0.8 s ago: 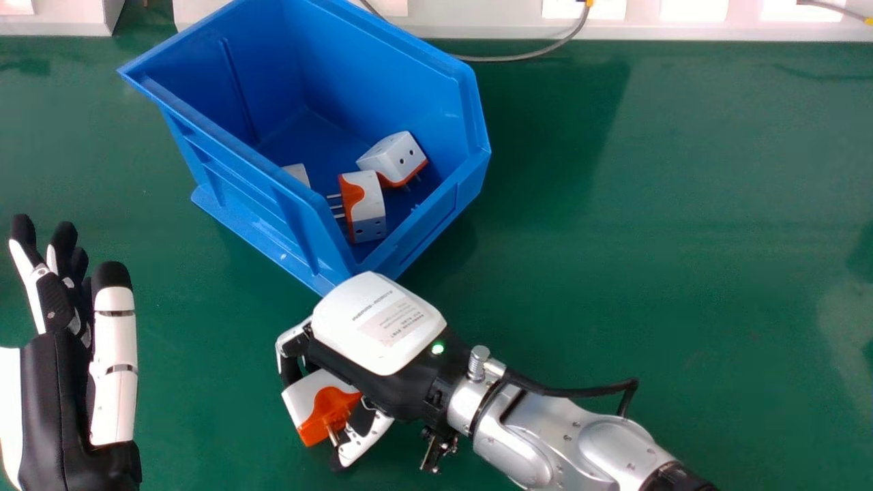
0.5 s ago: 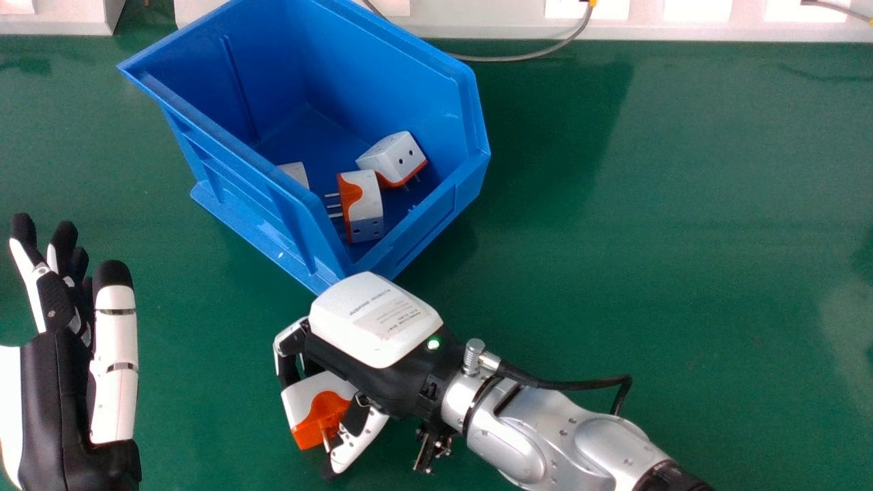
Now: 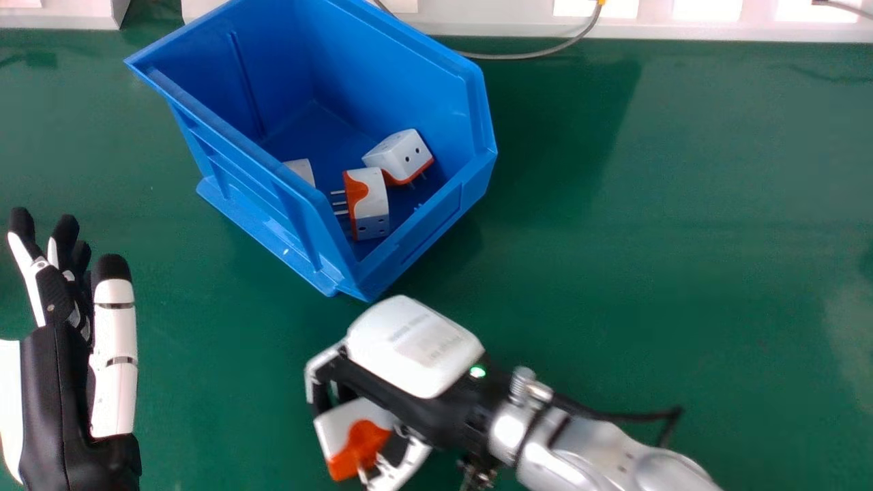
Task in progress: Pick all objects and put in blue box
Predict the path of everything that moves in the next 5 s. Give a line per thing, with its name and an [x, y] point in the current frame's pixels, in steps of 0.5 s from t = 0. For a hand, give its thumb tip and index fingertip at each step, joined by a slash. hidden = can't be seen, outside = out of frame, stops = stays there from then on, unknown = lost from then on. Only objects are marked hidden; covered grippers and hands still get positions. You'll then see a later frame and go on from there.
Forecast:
white and orange plug adapter: [355, 439] [464, 366] [425, 220] [360, 89] [299, 46] [315, 103] [331, 139] [338, 164] [342, 195] [352, 225] [352, 225]
white and orange plug adapter: [362, 205] [362, 205] [362, 205] [362, 205] [362, 205] [362, 205] [362, 205] [361, 202] [357, 196] [346, 184] [346, 184]
left robot hand: [112, 261]/[20, 213] [132, 252]/[41, 205] [131, 249]/[38, 200] [128, 250]/[35, 199] [125, 256]/[31, 207] [119, 264]/[29, 216] [117, 266]/[27, 219] [118, 263]/[27, 217] [120, 262]/[29, 215] [121, 261]/[29, 212] [132, 265]/[44, 214]
right robot hand: [371, 490]/[322, 413] [454, 430]/[434, 331] [407, 292]/[394, 181] [338, 166]/[328, 54] [282, 118]/[269, 13] [305, 161]/[289, 65] [328, 191]/[307, 104] [337, 206]/[307, 87] [339, 208]/[298, 44] [340, 182]/[312, 7] [388, 174]/[410, 11]

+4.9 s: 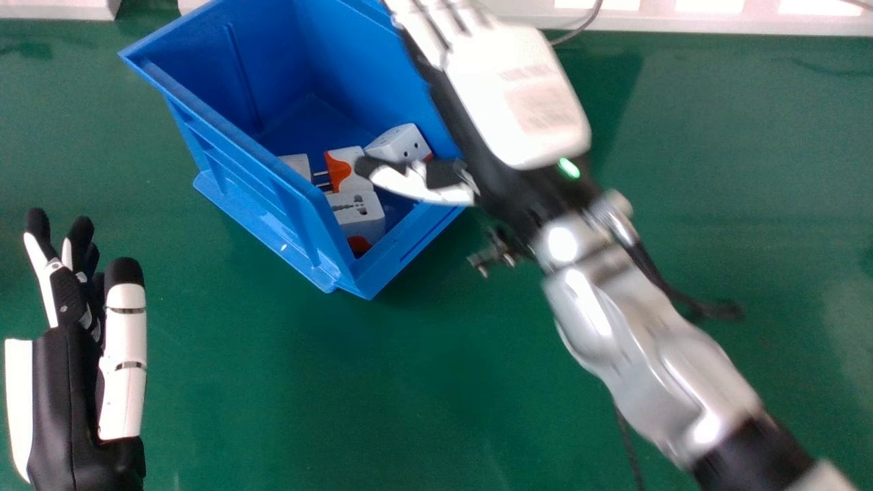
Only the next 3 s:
left robot hand: [124, 263]/[37, 214] [162, 271]/[71, 216] [200, 278]/[105, 218] [211, 267]/[121, 210] [215, 252]/[132, 199] [229, 250]/[154, 202] [232, 259]/[154, 210]
right robot hand: [362, 166]/[378, 0] [492, 204]/[538, 54] [623, 242]/[699, 108] [659, 233]/[732, 123] [670, 213]/[733, 129] [682, 200]/[738, 128] [679, 183]/[728, 112]

